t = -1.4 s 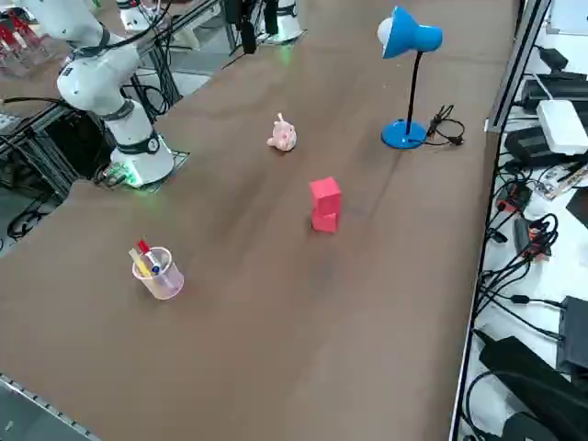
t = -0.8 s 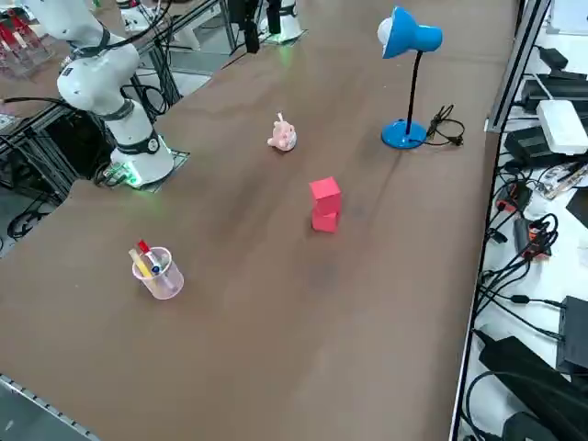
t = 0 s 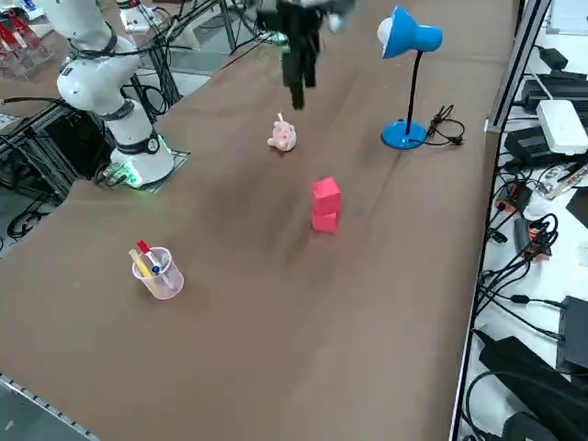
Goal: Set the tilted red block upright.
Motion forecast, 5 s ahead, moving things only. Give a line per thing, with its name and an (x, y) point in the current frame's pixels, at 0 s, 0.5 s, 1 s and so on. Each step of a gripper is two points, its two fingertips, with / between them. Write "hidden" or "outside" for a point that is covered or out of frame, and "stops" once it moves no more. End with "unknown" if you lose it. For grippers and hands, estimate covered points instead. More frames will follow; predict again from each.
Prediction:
gripper: (299, 111)/(311, 90) (314, 161)/(314, 137) (329, 182)/(317, 158) (332, 195)/(316, 172) (331, 198)/(315, 175) (329, 199)/(316, 175) (328, 201)/(317, 177) (328, 203)/(317, 179) (328, 208)/(316, 185) (327, 208)/(318, 189) (325, 202)/(321, 183)

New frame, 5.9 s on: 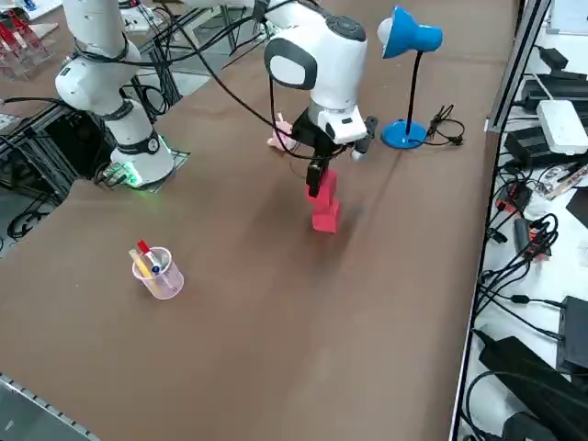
gripper: (313, 195)/(322, 177) (315, 202)/(323, 182) (318, 202)/(323, 182) (321, 204)/(326, 184) stops

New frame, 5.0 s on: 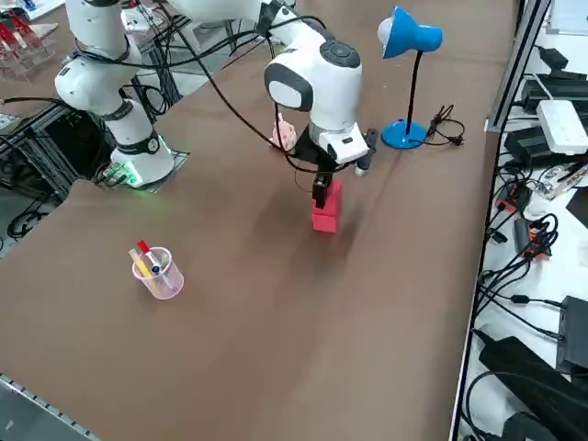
gripper: (320, 206)/(327, 187) (319, 207)/(326, 188) (319, 207)/(326, 188) (318, 208)/(327, 183) (319, 207)/(328, 182) (323, 194)/(333, 168) (328, 168)/(338, 141) (321, 119)/(330, 93) (312, 85)/(322, 59) (313, 65)/(324, 43) (294, 49)/(307, 30)

